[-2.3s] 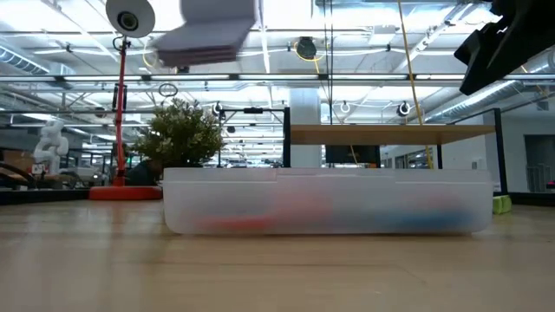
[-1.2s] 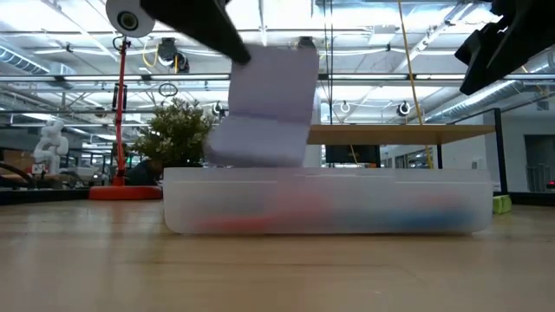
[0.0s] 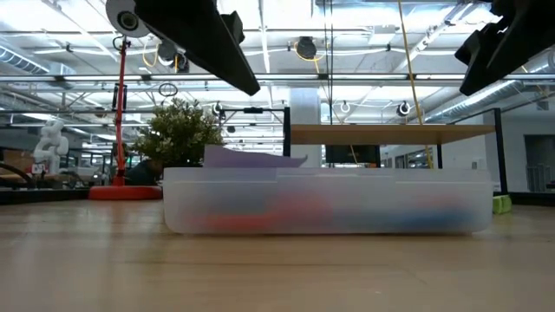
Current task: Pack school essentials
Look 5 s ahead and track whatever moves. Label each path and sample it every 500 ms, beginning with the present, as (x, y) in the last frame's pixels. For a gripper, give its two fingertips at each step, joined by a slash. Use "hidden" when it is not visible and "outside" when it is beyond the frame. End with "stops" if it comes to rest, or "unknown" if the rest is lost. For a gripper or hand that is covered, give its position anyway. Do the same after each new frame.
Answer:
green patterned box: (475, 205) (475, 205) (475, 205) (475, 205) (475, 205) (476, 205) (476, 205) (477, 205) (480, 204) (485, 202) (470, 186)
robot's left gripper: (257, 92)/(247, 82) (247, 86)/(240, 80) (239, 97)/(233, 95) (241, 96)/(235, 94) (242, 95)/(236, 93) (246, 97)/(239, 96) (246, 97)/(239, 96) (246, 97)/(239, 96) (246, 97)/(239, 96) (258, 88)/(252, 86) (308, 56)/(304, 55)
robot's right gripper: (489, 70)/(465, 87) (477, 84)/(460, 96) (504, 152)/(483, 152) (522, 196)/(495, 187) (469, 176)/(456, 170) (474, 210)/(463, 196) (503, 205)/(489, 190) (486, 204)/(476, 190) (492, 198)/(488, 192) (501, 200)/(501, 200) (479, 172)/(479, 172)

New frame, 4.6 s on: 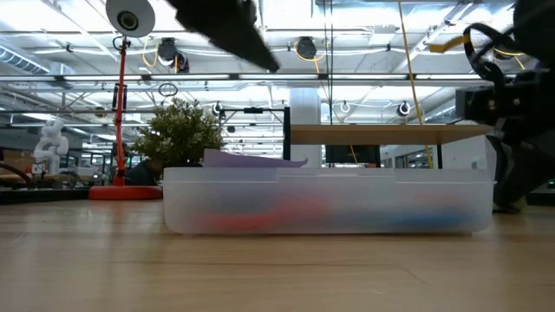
green patterned box: (486, 202) (466, 182) (434, 112) (398, 66) (370, 57) (354, 54) (354, 72) (362, 109) (370, 146) (374, 166) (378, 182)
robot's left gripper: (275, 72)/(271, 68) (322, 63)/(319, 65) (377, 74)/(391, 86) (384, 69)/(385, 71) (353, 58)/(353, 59) (339, 55)/(340, 56) (333, 51)/(334, 56) (289, 49)/(285, 61) (263, 9)/(263, 2) stops
robot's right gripper: (497, 197)/(497, 197) (474, 164)/(474, 164) (456, 75)/(456, 75) (439, 22)/(437, 23) (399, 18)/(385, 33) (382, 55)/(379, 56) (390, 55)/(389, 55) (406, 86)/(404, 86) (395, 143)/(394, 142) (425, 166)/(407, 158) (394, 147)/(380, 146)

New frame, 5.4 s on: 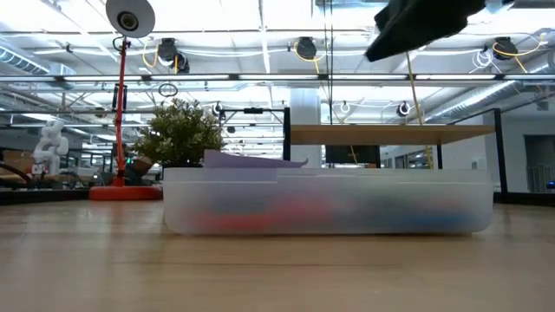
robot's left gripper: outside outside (193, 39)/(193, 39) (176, 63)/(176, 62) (149, 52)/(149, 51) (145, 51)/(144, 50) (146, 45)/(145, 45) (138, 42)/(137, 41) (117, 48)/(116, 47) (117, 56)/(116, 56) (126, 65)/(126, 65)
robot's right gripper: (368, 58)/(366, 59) (416, 55)/(416, 55) (418, 89)/(418, 89) (415, 100)/(415, 100) (423, 97)/(423, 97) (434, 92)/(434, 92) (445, 75)/(445, 75) stops

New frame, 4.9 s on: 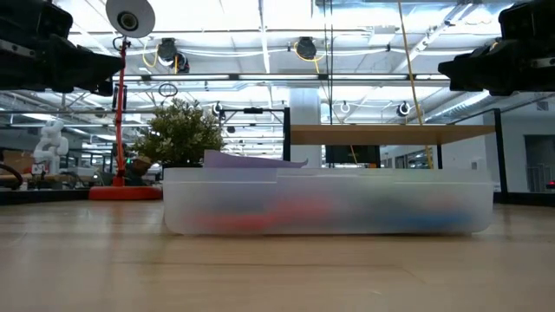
robot's left gripper: (121, 61)/(120, 61) (131, 68)/(131, 68) stops

